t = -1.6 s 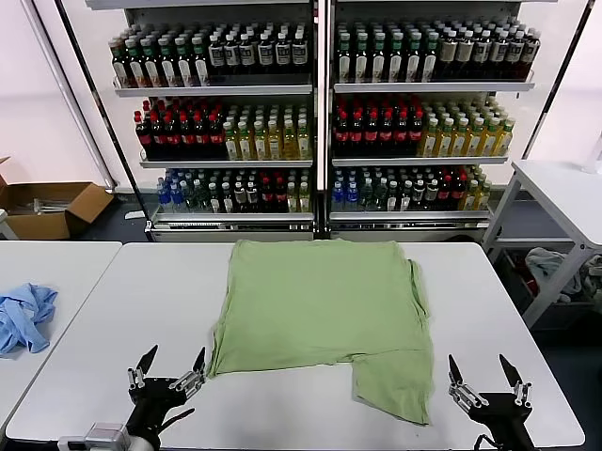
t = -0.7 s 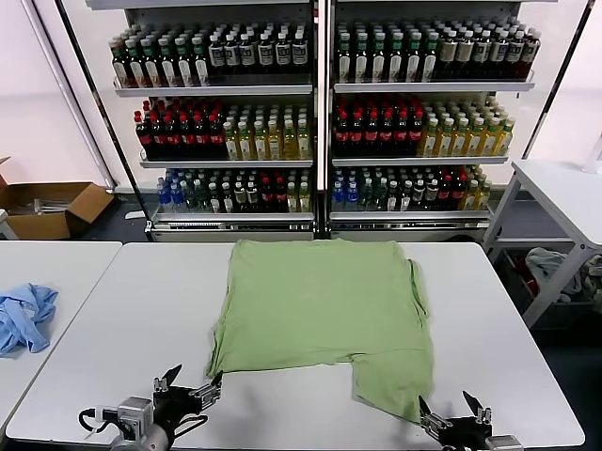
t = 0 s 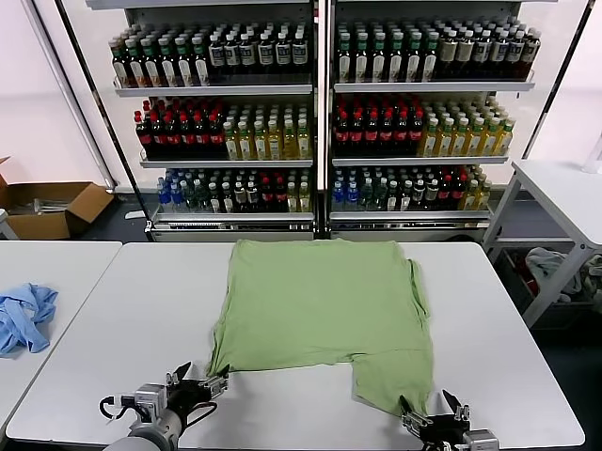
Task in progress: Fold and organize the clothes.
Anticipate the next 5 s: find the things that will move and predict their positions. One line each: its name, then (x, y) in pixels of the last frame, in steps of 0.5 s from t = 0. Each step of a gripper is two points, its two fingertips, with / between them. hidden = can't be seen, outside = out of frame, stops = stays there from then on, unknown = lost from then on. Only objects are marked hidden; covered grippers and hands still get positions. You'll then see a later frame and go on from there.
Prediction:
green polo shirt: (325, 311) (323, 311) (322, 312) (321, 311) (319, 308) (318, 301) (317, 291) stops
robot's left gripper: (191, 365)/(228, 367) (207, 368)/(224, 369) (213, 366)/(215, 366) (202, 360)/(204, 360) (205, 353)/(207, 354) (212, 318)/(214, 318) (215, 292)/(217, 292) (213, 292)/(216, 292) (206, 288)/(222, 289) (192, 286)/(229, 291) (197, 293)/(235, 300)
robot's right gripper: (439, 393)/(399, 398) (421, 398)/(404, 400) (416, 394)/(413, 395) (422, 388)/(419, 389) (425, 366)/(422, 367) (414, 319)/(411, 320) (402, 282)/(399, 283) (393, 272)/(390, 273) (403, 261)/(390, 265) (417, 246)/(382, 253) (425, 262)/(389, 266)

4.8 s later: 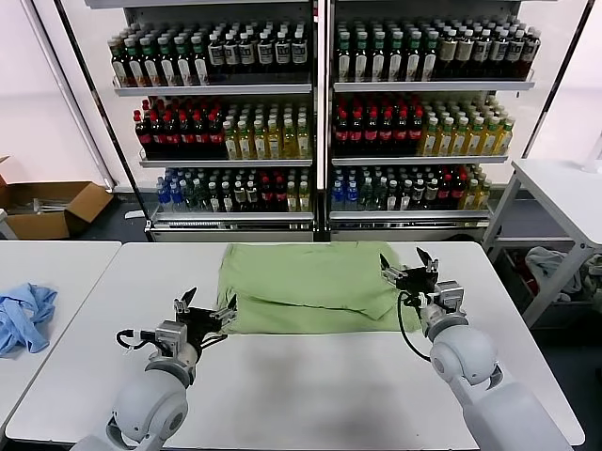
green polo shirt: (316, 288) (316, 288) (316, 288) (316, 288) (316, 288) (316, 290) (317, 292) (313, 310) (307, 332) (302, 354) (301, 358)
robot's left gripper: (196, 290)/(234, 297) (205, 309)/(242, 315) (204, 318)/(239, 321) (198, 317)/(232, 318) (210, 323)/(231, 323) (221, 329)/(229, 329) (221, 327)/(223, 328) (198, 349)/(200, 349) (179, 405)/(182, 405) (160, 413)/(179, 414) (151, 357)/(198, 358)
robot's right gripper: (418, 253)/(383, 258) (432, 291)/(396, 295) (439, 320)/(404, 323) (435, 322)/(401, 326) (423, 319)/(400, 322) (412, 320)/(403, 322) (416, 321)/(414, 322) (416, 345)/(414, 346) (418, 395)/(415, 396) (431, 411)/(408, 419) (446, 345)/(403, 355)

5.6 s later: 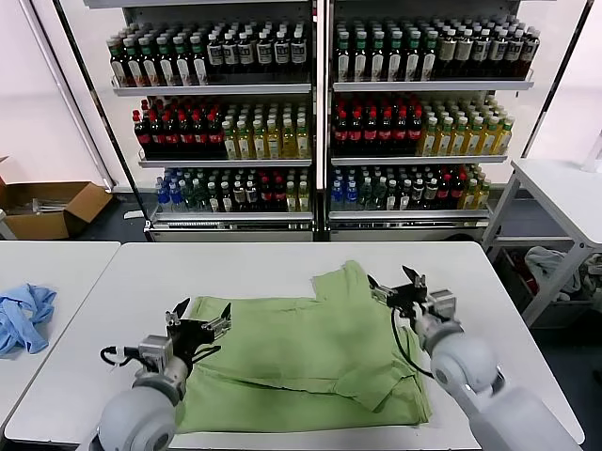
green polo shirt: (301, 358) (301, 358) (301, 358) (301, 358) (301, 358) (301, 357) (300, 356) (299, 365) (298, 377) (299, 384) (300, 385)
robot's left gripper: (189, 302)/(228, 306) (197, 293)/(231, 297) (192, 295)/(224, 298) (185, 304)/(215, 305) (200, 306)/(212, 307) (205, 300)/(207, 301) (197, 296)/(198, 296) (193, 319)/(196, 319) (184, 340)/(186, 340) (190, 360)/(192, 361) (178, 372)/(193, 377)
robot's right gripper: (398, 266)/(365, 274) (372, 251)/(343, 258) (369, 259)/(341, 266) (367, 265)/(340, 273) (357, 273)/(345, 277) (354, 272)/(352, 272) (369, 265)/(367, 265) (376, 283)/(374, 284) (384, 318)/(381, 319) (395, 350)/(393, 351) (421, 357)/(402, 360)

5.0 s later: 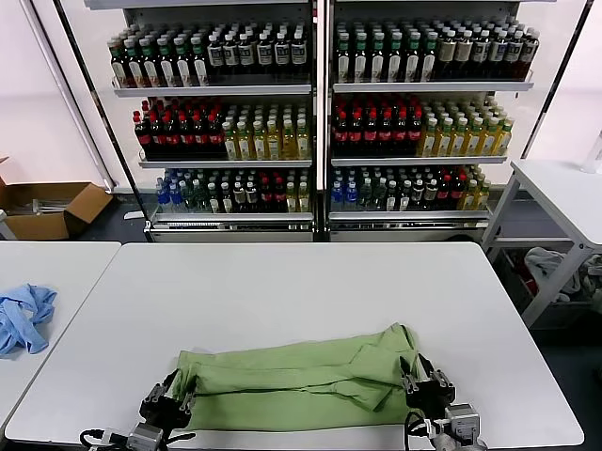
green polo shirt: (300, 385) (300, 385) (300, 385) (300, 385) (300, 385) (287, 383) (259, 376) (240, 370) (236, 372) (241, 375) (245, 375)
robot's left gripper: (178, 372)/(193, 377) (136, 342)/(178, 352) (155, 347)/(199, 350) (157, 373)/(199, 371) (177, 385)/(207, 380) (191, 382)/(199, 380) (119, 345)/(122, 344) (115, 321)/(118, 320) (239, 338)/(242, 338) (279, 357)/(285, 358) (283, 338)/(313, 348)
robot's right gripper: (421, 357)/(402, 360) (469, 337)/(425, 338) (497, 325)/(455, 326) (512, 328)/(470, 330) (513, 323)/(471, 326) (503, 318)/(461, 321) (484, 306)/(442, 311) (484, 304)/(442, 309) (482, 305)/(439, 310) (477, 306)/(434, 312) (474, 304)/(431, 311)

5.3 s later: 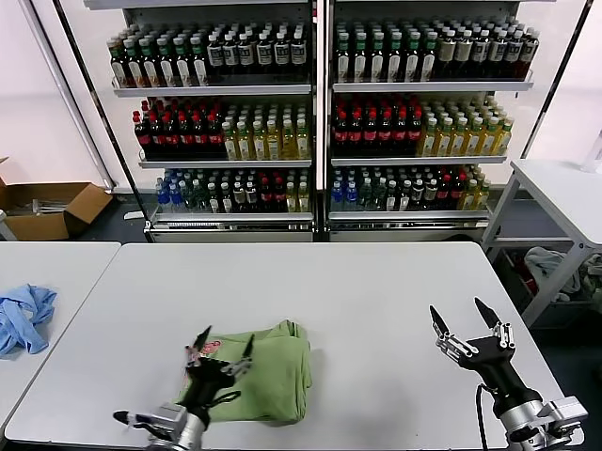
green polo shirt: (247, 375) (247, 375) (250, 374) (252, 372) (157, 325) (135, 320) (223, 326) (252, 335) stops
robot's left gripper: (231, 328)/(272, 338) (172, 354)/(212, 356) (182, 373)/(218, 373) (207, 371)/(221, 372) (150, 318)/(153, 318) (109, 284)/(113, 285) (245, 324)/(249, 325) (273, 281)/(298, 293) (225, 256)/(267, 270) (196, 277)/(240, 288) (190, 284)/(235, 296)
robot's right gripper: (475, 302)/(432, 309) (473, 302)/(431, 308) (472, 301)/(429, 307) (470, 299)/(428, 305) (466, 293)/(424, 300) (467, 294)/(424, 300) (467, 295)/(425, 302) (462, 294)/(420, 300) (427, 295)/(390, 298) (347, 312)/(314, 316) (317, 326)/(290, 331)

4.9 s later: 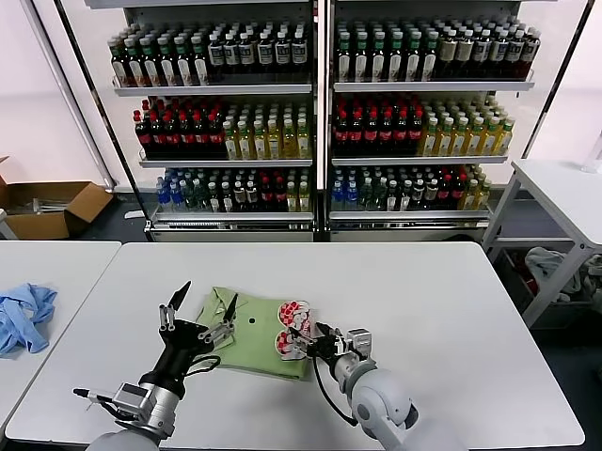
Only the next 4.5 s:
green polo shirt: (252, 335) (266, 332) (279, 330) (295, 326) stops
robot's left gripper: (191, 283)/(236, 295) (185, 286)/(230, 297) (186, 289)/(231, 298) (190, 293)/(234, 303) (187, 301)/(230, 310) (173, 319)/(217, 326) (170, 326)/(215, 332) (168, 331)/(212, 336) (160, 333)/(206, 337) (157, 335)/(204, 339)
robot's right gripper: (323, 325)/(292, 330) (301, 327)/(289, 330) (315, 319)/(313, 320) (349, 303)/(338, 306) (421, 286)/(387, 293) (498, 330)/(449, 330) (507, 358)/(455, 359) (508, 365)/(456, 366) (506, 371)/(455, 372) (507, 375)/(456, 374)

